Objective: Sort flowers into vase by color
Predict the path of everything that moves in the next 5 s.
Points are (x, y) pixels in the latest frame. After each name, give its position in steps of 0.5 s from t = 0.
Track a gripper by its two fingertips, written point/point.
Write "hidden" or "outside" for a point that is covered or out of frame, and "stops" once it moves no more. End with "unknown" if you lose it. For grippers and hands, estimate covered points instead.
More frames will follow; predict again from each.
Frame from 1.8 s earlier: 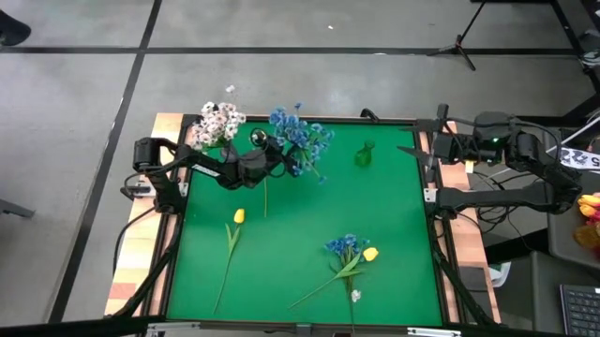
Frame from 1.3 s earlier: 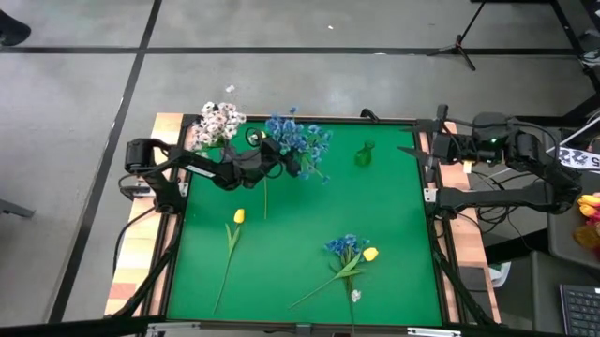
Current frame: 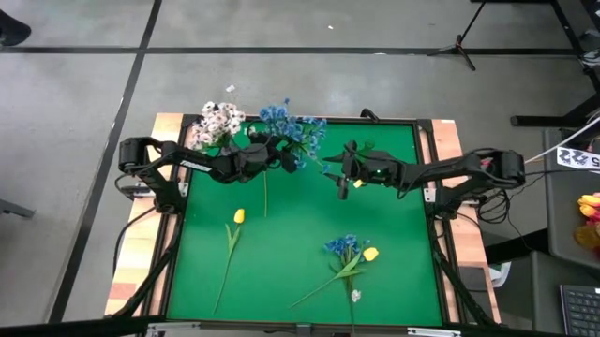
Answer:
blue flower bunch: (295, 135) (295, 135) (296, 135) (297, 136) (298, 136) (299, 135) (303, 137) (305, 140) (306, 141) (306, 143) (305, 137)
robot's left gripper: (286, 136)/(295, 141) (286, 136)/(295, 141) (286, 136)/(295, 141) (288, 138)/(296, 142) (287, 141)/(295, 145) (288, 142)/(296, 147) (287, 143)/(295, 148) (290, 149)/(298, 155) (295, 156)/(302, 161) (293, 155)/(299, 162) (284, 159)/(290, 166)
robot's right gripper: (320, 171)/(322, 160) (307, 170)/(310, 157) (296, 160)/(303, 145) (293, 153)/(300, 139) (292, 155)/(297, 141) (293, 152)/(296, 145) (294, 153)/(296, 147) (291, 165)/(295, 149) (292, 161)/(294, 150) (292, 159)/(294, 151) (295, 152)/(298, 144)

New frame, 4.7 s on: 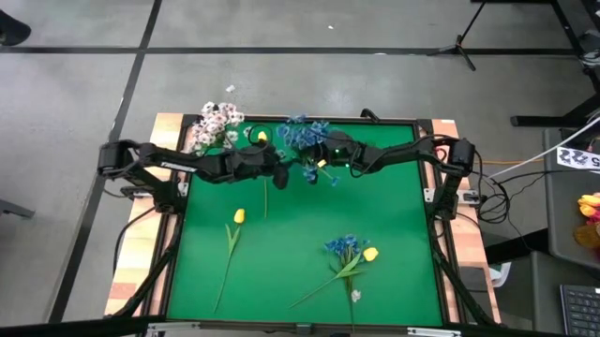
blue flower bunch: (307, 142) (305, 134) (300, 133) (299, 130) (300, 130) (301, 131) (303, 130) (305, 129) (307, 130) (309, 133) (310, 137)
robot's right gripper: (293, 157)/(295, 149) (295, 150)/(297, 142) (292, 149)/(293, 140) (292, 149)/(293, 141) (292, 158)/(292, 144) (293, 159)/(293, 145) (301, 155)/(301, 140) (304, 156)/(303, 141) (308, 156)/(306, 141) (313, 163)/(308, 148) (318, 166)/(311, 147)

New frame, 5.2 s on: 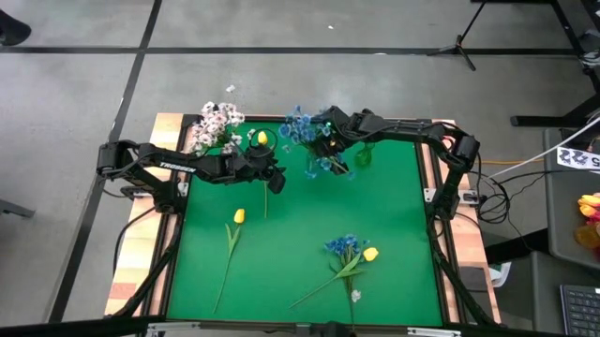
robot's right gripper: (321, 168)/(313, 148) (324, 164)/(316, 143) (336, 162)/(329, 141) (346, 154)/(340, 131) (369, 145)/(366, 120) (371, 178)/(367, 166) (349, 169)/(349, 168) (335, 149)/(335, 149) (328, 138)/(328, 138) (343, 139)/(343, 138) (348, 166)/(348, 166)

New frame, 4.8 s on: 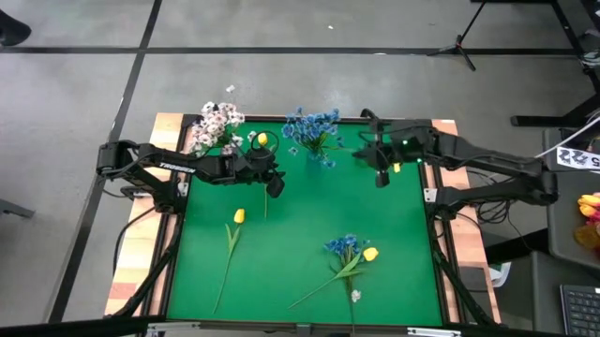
robot's right gripper: (352, 155)/(352, 154) (347, 156)/(347, 156) (336, 145)/(336, 145) (330, 139)/(330, 139) (327, 139)/(327, 139) (328, 139)/(328, 139) (348, 158)/(346, 150) (369, 221)/(364, 210) (368, 279)/(362, 267) (354, 289)/(345, 282) (356, 289)/(346, 286)

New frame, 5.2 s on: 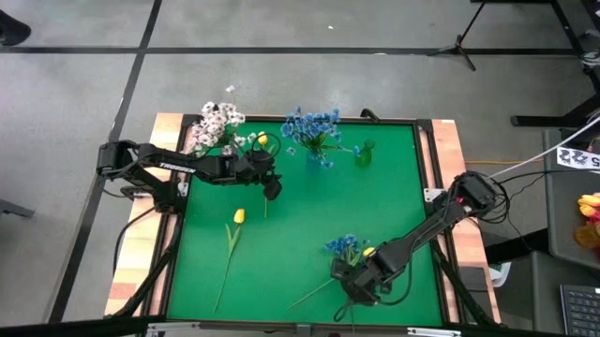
blue flower bunch: (348, 260) (348, 259) (353, 228) (367, 193) (359, 182) (348, 171) (348, 167) (342, 167) (326, 174) (309, 182) (306, 179)
yellow tulip: (344, 271) (344, 271) (345, 237) (357, 213) (343, 209) (333, 195) (310, 187) (300, 184) (297, 187) (292, 192) (289, 192)
robot's left gripper: (275, 169)/(281, 176) (275, 169)/(281, 176) (277, 171)/(283, 179) (285, 183)/(289, 191) (302, 200)/(300, 208) (304, 202)/(298, 210) (302, 185)/(297, 194) (299, 182)/(293, 192) (295, 189)/(288, 198) (285, 203)/(273, 211) (287, 203)/(276, 211)
robot's right gripper: (355, 286)/(345, 283) (350, 281)/(343, 280) (340, 244)/(340, 244) (355, 207)/(354, 206) (347, 196)/(345, 196) (339, 172)/(337, 173) (336, 168)/(335, 168) (329, 171)/(328, 172) (310, 181)/(310, 181) (297, 198)/(296, 198) (292, 199)/(291, 199)

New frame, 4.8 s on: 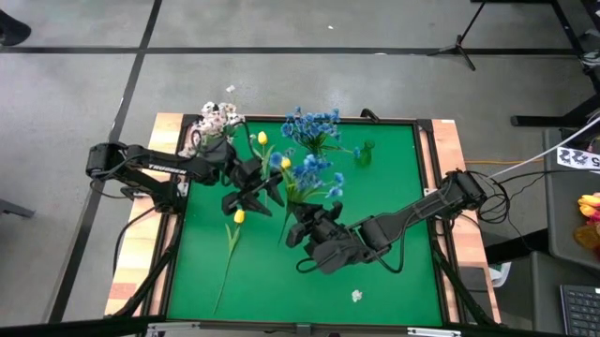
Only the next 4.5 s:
blue flower bunch: (305, 181) (306, 176) (304, 171) (302, 170) (310, 165) (307, 168) (296, 168) (293, 169) (288, 172) (285, 173)
yellow tulip: (290, 192) (289, 191) (287, 187) (286, 186) (290, 185) (289, 186) (280, 190) stops
robot's left gripper: (283, 206)/(271, 215) (287, 203)/(276, 211) (283, 211)/(270, 220) (289, 206)/(275, 218) (290, 194)/(278, 205) (292, 180)/(282, 191) (292, 192)/(280, 204) (293, 193)/(282, 204) (294, 197)/(286, 205) (292, 200)/(290, 202)
robot's right gripper: (292, 201)/(291, 201) (290, 195)/(290, 196) (290, 188)/(289, 188) (288, 190)/(287, 190) (296, 180)/(295, 181) (294, 188)/(293, 189) (285, 191)/(284, 191) (283, 193)/(282, 193) stops

